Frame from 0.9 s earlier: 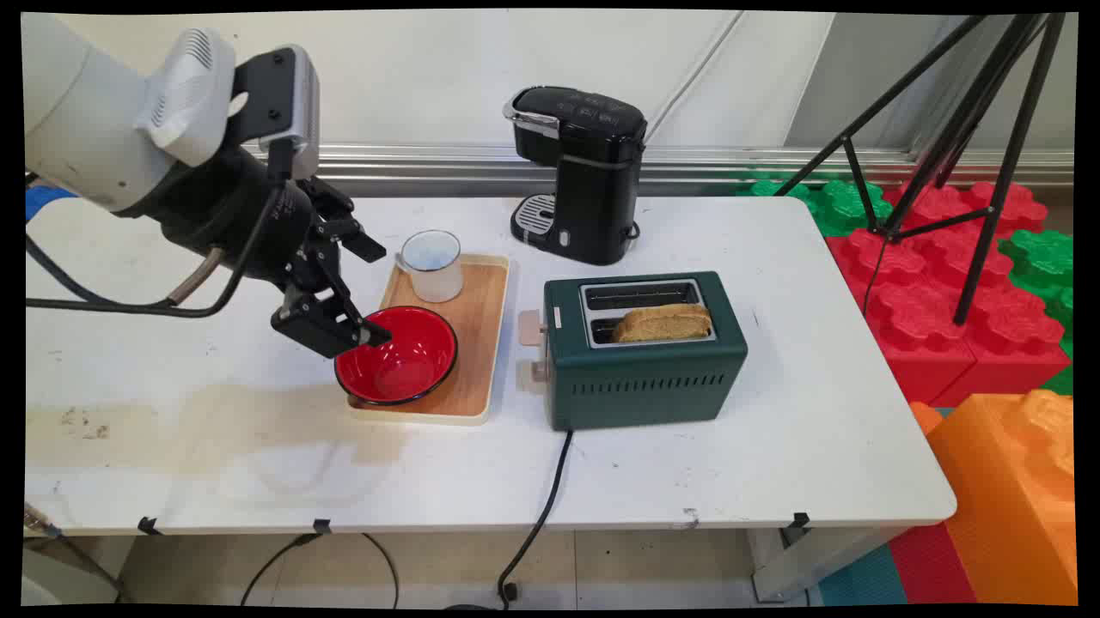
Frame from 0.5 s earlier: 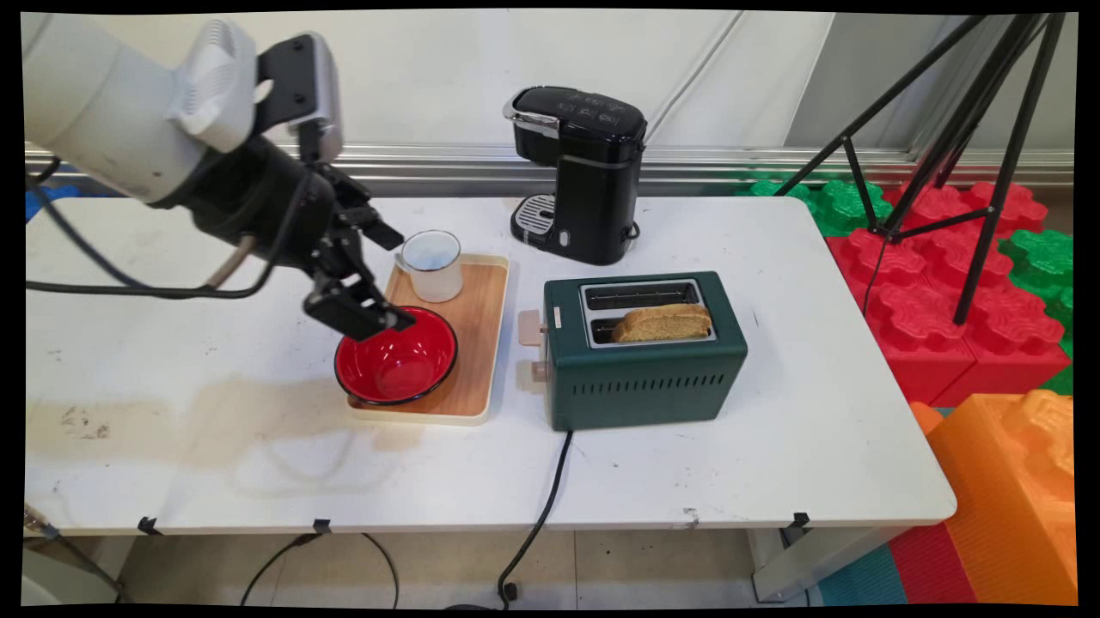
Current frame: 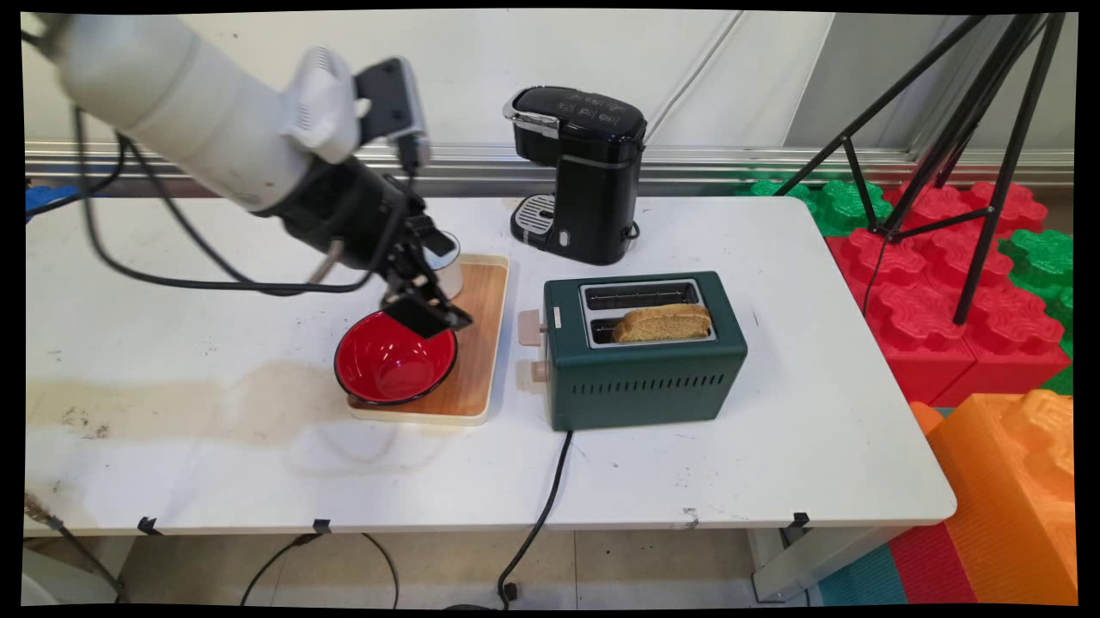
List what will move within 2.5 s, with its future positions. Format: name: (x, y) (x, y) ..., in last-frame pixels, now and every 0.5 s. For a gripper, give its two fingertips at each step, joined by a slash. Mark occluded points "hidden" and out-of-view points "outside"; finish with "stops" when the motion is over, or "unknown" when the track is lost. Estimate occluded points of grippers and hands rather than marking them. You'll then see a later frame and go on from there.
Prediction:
black robot gripper: (467, 321)/(450, 249) (505, 331)/(487, 263) (519, 324)/(508, 288) (531, 322)/(526, 313) (536, 331)/(533, 323) (536, 342)/(533, 333)

